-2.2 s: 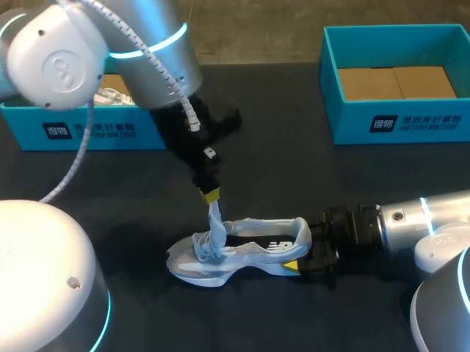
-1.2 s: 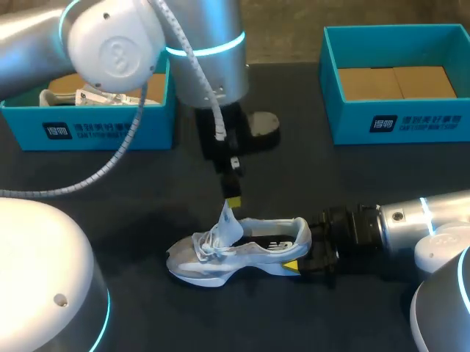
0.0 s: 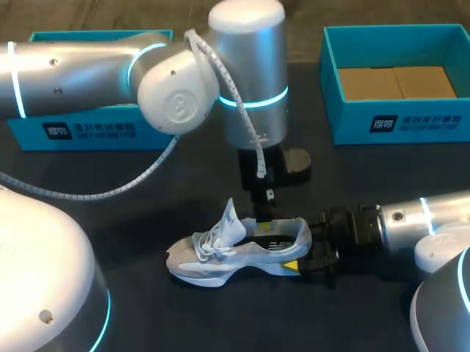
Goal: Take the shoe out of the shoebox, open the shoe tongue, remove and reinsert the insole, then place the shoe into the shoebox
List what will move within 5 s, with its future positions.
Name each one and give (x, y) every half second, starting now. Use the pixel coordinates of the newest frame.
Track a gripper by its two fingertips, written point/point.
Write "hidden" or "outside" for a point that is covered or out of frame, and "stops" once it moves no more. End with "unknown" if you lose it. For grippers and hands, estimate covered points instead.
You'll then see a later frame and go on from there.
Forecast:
robot's left gripper: (264, 227)/(264, 227) (266, 235)/(266, 235) (262, 237)/(263, 238) (258, 240)/(258, 240) (245, 251)/(245, 251) (245, 258)/(245, 259) (247, 257)/(248, 263) (246, 254)/(248, 265) (245, 252)/(247, 264) (246, 251)/(247, 253) (248, 247)/(248, 249)

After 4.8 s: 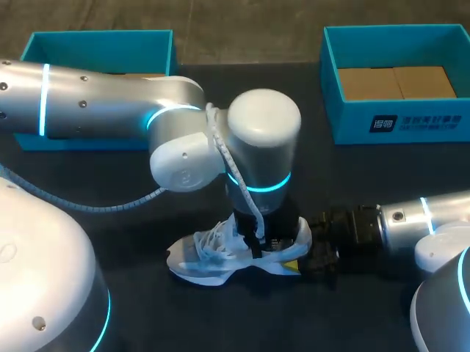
robot's left gripper: (248, 249)/(248, 250) (242, 240)/(242, 241) (241, 241)/(241, 241) (243, 238)/(243, 239) (243, 233)/(243, 233) (243, 226)/(242, 236) (258, 220)/(258, 235) (264, 220)/(265, 235) (266, 224)/(266, 238) (270, 229)/(270, 243) (277, 234)/(278, 239)

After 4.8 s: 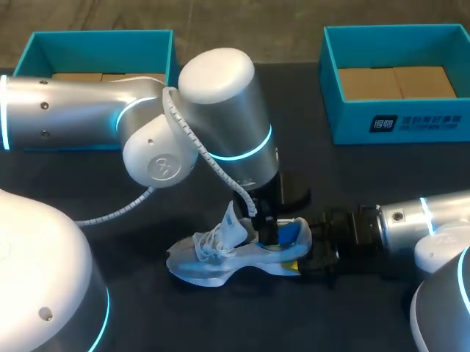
blue and black insole: (245, 244) (248, 241) (251, 237) (253, 237) (253, 238) (253, 239) (253, 239) (255, 237) (263, 227) (275, 210) (282, 201)
robot's left gripper: (273, 233)/(274, 246) (279, 231)/(279, 232) (277, 218)/(277, 220) (287, 215)/(289, 226) (284, 217)/(288, 234) (273, 217)/(279, 235) (277, 222)/(282, 236) (284, 227)/(284, 229) (293, 219)/(294, 221) (306, 193)/(307, 195) (315, 180)/(316, 182)

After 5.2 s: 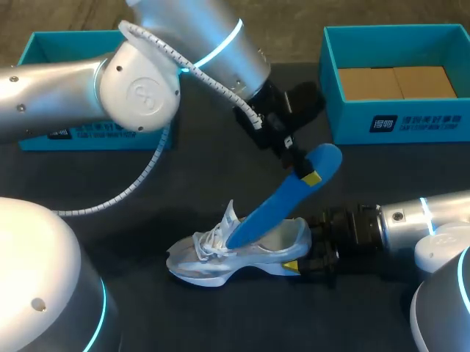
blue and black insole: (283, 199) (294, 183) (276, 178) (275, 175) (278, 167) (269, 152) (260, 133) (260, 129) (256, 133) (243, 131) (239, 132)
robot's left gripper: (315, 180)/(316, 182) (332, 158)/(332, 160) (303, 154)/(303, 155) (302, 155)/(302, 156) (303, 137)/(303, 137) (288, 119)/(287, 120) (278, 93)/(278, 93) (272, 97)/(272, 98) (267, 89)/(267, 90) (250, 91)/(249, 92) (245, 89)/(245, 90)

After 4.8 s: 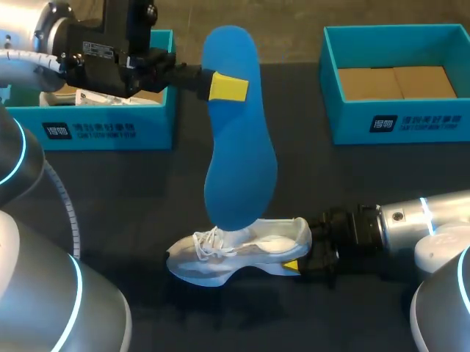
robot's right gripper: (281, 264)/(280, 234) (282, 265)/(281, 230) (293, 264)/(293, 229) (305, 255)/(303, 218) (302, 254)/(300, 217) (299, 254)/(298, 216) (300, 252)/(299, 214) (296, 244)/(293, 206) (280, 234)/(276, 198) (272, 239)/(268, 205) (266, 234)/(263, 213)

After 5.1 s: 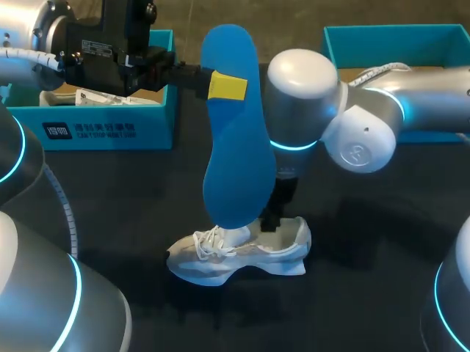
white and grey sneaker: (239, 252) (240, 250) (242, 242) (248, 234) (253, 227) (259, 222) (263, 227) (266, 230) (268, 231) (270, 232) (267, 236)
robot's right gripper: (265, 233)/(263, 217) (265, 228)/(265, 227) (269, 222)/(269, 221) (277, 220)/(277, 219) (282, 221)/(282, 219) (292, 221)/(293, 220) (294, 234)/(295, 234) (294, 232)/(295, 231) (294, 240)/(296, 240) (296, 251)/(298, 251) (291, 255)/(292, 255)

